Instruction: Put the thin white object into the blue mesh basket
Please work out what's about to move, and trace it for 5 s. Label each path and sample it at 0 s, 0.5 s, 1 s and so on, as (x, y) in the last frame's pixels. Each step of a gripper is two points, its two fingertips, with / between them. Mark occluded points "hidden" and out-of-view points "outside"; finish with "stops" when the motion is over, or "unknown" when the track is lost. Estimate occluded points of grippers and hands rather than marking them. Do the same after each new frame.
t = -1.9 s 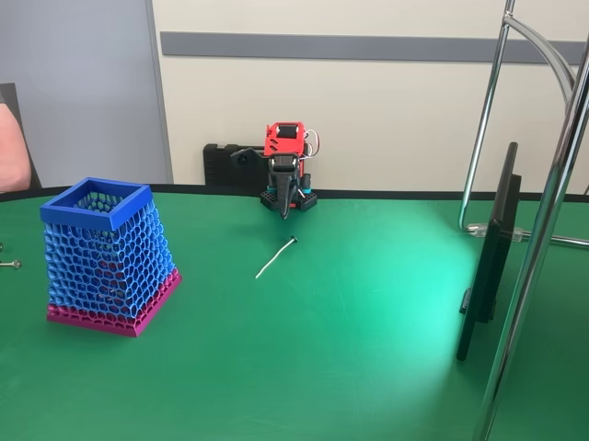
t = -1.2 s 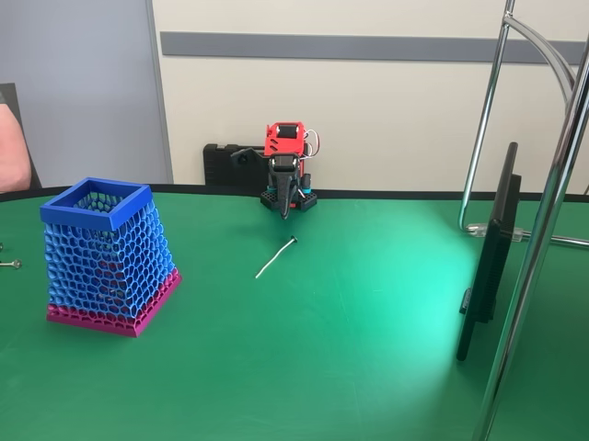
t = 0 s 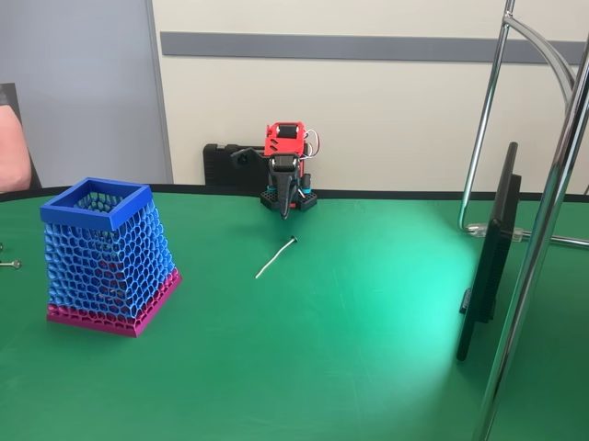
black robot gripper: (284, 216)/(284, 219) (287, 218)/(287, 220) (284, 220)/(284, 222) (283, 222)/(283, 224) (283, 225)/(284, 226) (283, 228)/(286, 229) (284, 229)/(290, 232) (290, 237)/(298, 240) (288, 238)/(296, 241) stops

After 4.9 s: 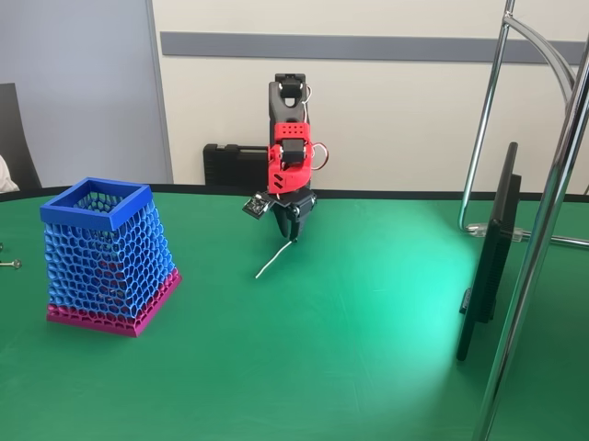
thin white wire with round end: (275, 256) (275, 256) (274, 256) (270, 241) (232, 196) (180, 182) (137, 184) (110, 187) (90, 196) (74, 203) (74, 203)
black robot gripper: (285, 237)/(293, 241) (287, 239)/(295, 243) (288, 240)/(293, 243) (290, 234)/(294, 236) (266, 199)/(270, 201) (207, 180)/(216, 181) (150, 169)/(157, 176) (127, 148)/(133, 161) (120, 126)/(130, 143) (132, 117)/(144, 135) (217, 165)/(222, 174)

